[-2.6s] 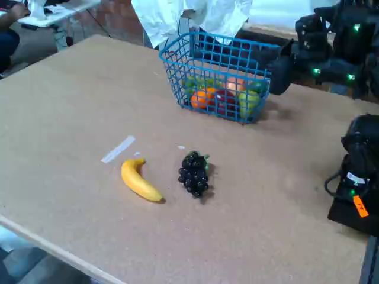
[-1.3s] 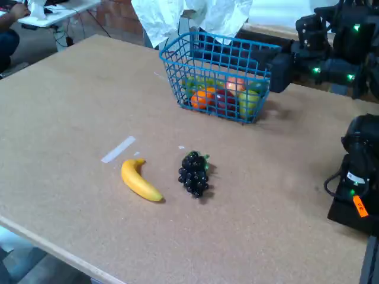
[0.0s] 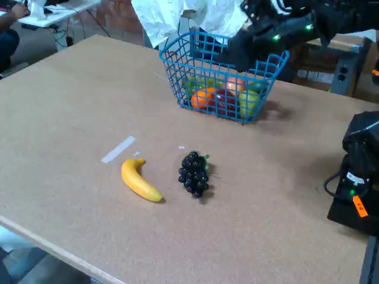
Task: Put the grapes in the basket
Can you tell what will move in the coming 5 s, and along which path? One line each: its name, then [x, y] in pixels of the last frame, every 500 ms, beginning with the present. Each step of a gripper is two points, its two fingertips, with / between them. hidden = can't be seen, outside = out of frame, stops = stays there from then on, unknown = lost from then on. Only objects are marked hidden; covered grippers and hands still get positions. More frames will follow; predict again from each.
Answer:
dark grape bunch: [194, 173] [194, 173] [194, 173] [194, 173] [194, 173] [192, 172] [190, 171] [184, 168] [170, 147] [163, 75] [195, 21]
gripper: [214, 59]/[225, 52] [215, 103]/[227, 100] [216, 122]/[227, 122] [204, 151]/[217, 150] [191, 160]/[206, 159] [184, 163]/[200, 162] [169, 172]/[186, 170] [174, 175]/[183, 173] [159, 144]/[166, 144] [155, 59]/[161, 59] outside

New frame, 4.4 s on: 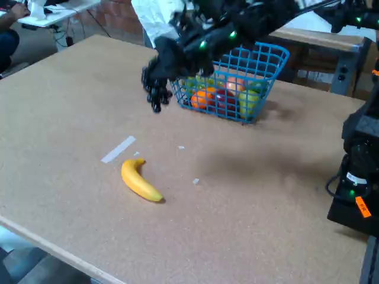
dark grape bunch: [157, 88] [188, 24] [224, 9] [235, 22] [227, 49] [221, 59] [220, 59] [223, 59] [223, 59] [226, 59] [227, 59]
gripper: [151, 74]/[158, 74] [185, 6]/[194, 4] outside [236, 9]/[245, 8] [222, 47]/[230, 45] [219, 51]/[226, 50] [217, 50]/[226, 49] [215, 49]/[227, 47] [211, 50]/[228, 47] [209, 49]/[232, 47] [209, 51]/[232, 47]

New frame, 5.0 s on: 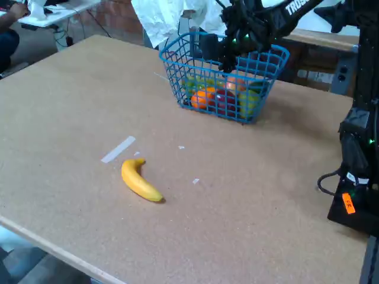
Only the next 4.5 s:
dark grape bunch: [227, 59] [229, 57] [232, 57] [230, 60] [219, 75] [216, 80] stops
gripper: [209, 51]/[232, 47] [218, 50]/[241, 44] [210, 48]/[233, 44] [212, 43]/[235, 38] [209, 40]/[232, 37] stops

